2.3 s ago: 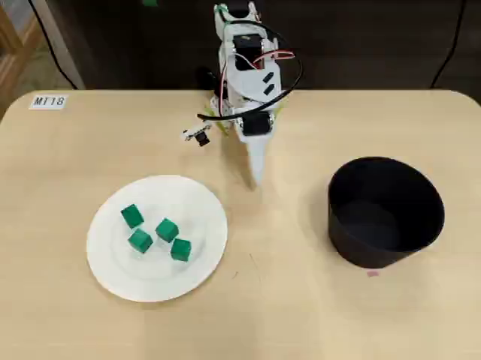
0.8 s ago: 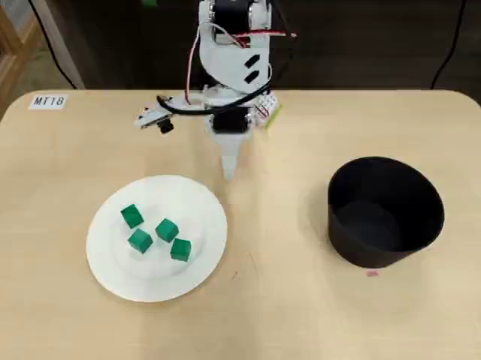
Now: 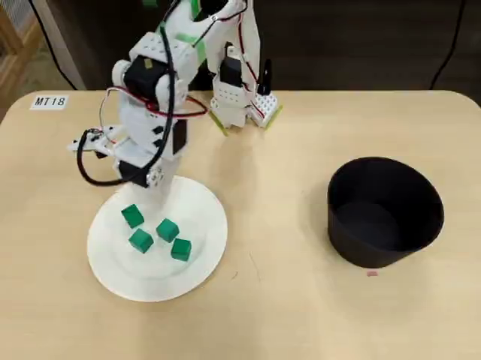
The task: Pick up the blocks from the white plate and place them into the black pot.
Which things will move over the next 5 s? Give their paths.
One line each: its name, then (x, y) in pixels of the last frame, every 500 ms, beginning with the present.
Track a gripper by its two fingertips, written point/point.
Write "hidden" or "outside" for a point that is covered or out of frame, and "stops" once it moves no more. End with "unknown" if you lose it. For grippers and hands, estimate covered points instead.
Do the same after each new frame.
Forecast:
green cube: (141, 241) (141, 241) (141, 241) (141, 240) (142, 240) (153, 237) (223, 227) (331, 173) (380, 164) (376, 212) (369, 240)
gripper: (157, 209)/(157, 209) (145, 206)/(145, 206) (152, 208)/(142, 220) (153, 209)/(129, 238) (150, 227)/(131, 248) (143, 236)/(135, 245) (241, 223)/(240, 231) (355, 147)/(364, 150) (373, 167)/(384, 172) (383, 181)/(414, 194) (336, 191)/(336, 191)

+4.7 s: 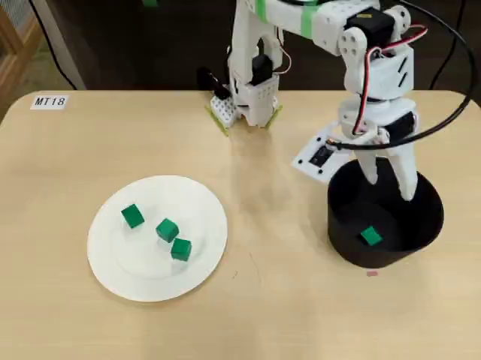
green cube: (132, 216) (132, 216) (132, 216) (132, 216) (132, 216) (132, 216) (129, 220) (131, 235) (281, 179) (378, 154) (379, 184)
gripper: (376, 184)/(408, 199) (261, 193)/(261, 193) (170, 186)/(170, 186) (144, 190)/(144, 190) (140, 200)/(111, 213) (145, 208)/(119, 222) (137, 220)/(127, 226) (129, 239)/(119, 247) (309, 179)/(314, 185) (390, 155)/(402, 159) (380, 190)/(392, 196)

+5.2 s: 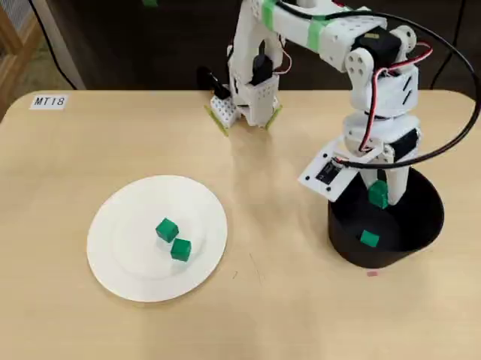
green cube: (380, 194) (381, 209) stops
gripper: (377, 194)/(389, 200) (375, 194)/(403, 208) (254, 182)/(254, 182) (205, 215)/(205, 215) (183, 224)/(183, 224) (191, 216)/(183, 237) (189, 231)/(182, 245) (185, 238)/(185, 238) (181, 229)/(181, 229) (186, 227)/(175, 249) (186, 240)/(181, 251)

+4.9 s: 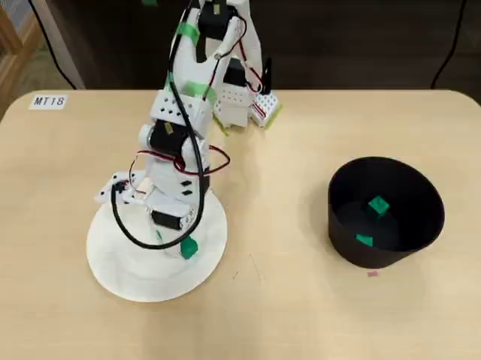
green cube: (187, 247) (193, 250) (193, 250) (192, 251) (216, 238) (318, 199) (383, 197) (392, 220) stops
gripper: (185, 237)/(177, 253) (190, 240)/(181, 259) (197, 230)/(183, 259) (200, 242)/(194, 252) (189, 248)/(182, 257) (324, 187)/(329, 194) (383, 193)/(394, 199) (385, 206)/(398, 213) (355, 198)/(357, 199) (201, 207)/(201, 207) (170, 185)/(170, 185)

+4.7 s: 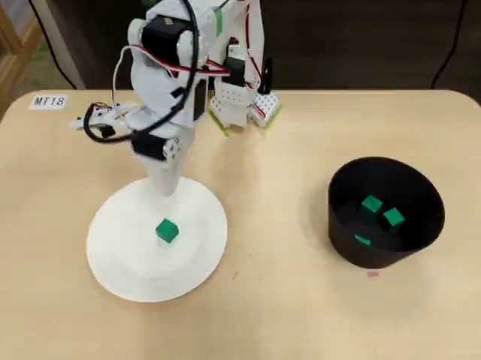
green cube: (167, 230) (167, 230) (167, 230) (167, 230) (164, 230) (215, 220) (325, 184) (384, 175) (388, 194) (384, 216) (380, 237)
gripper: (168, 194)/(168, 194) (183, 198)/(183, 198) (179, 210)/(166, 226) (177, 212)/(155, 240) (170, 225)/(162, 233) (185, 231)/(179, 237) (345, 183)/(351, 187) (378, 168)/(387, 173) (390, 193)/(400, 197) (370, 201)/(381, 207) (245, 161)/(245, 161)

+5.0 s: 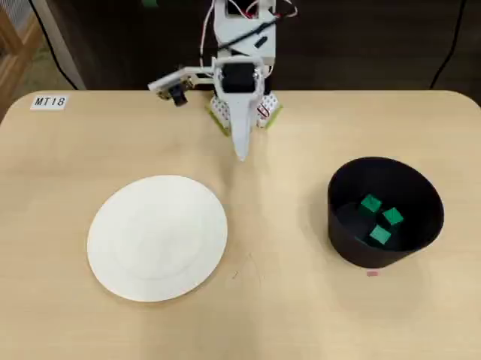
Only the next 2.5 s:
gripper: (245, 161)/(245, 161) (249, 175)/(249, 176) (250, 179)/(250, 179) stops

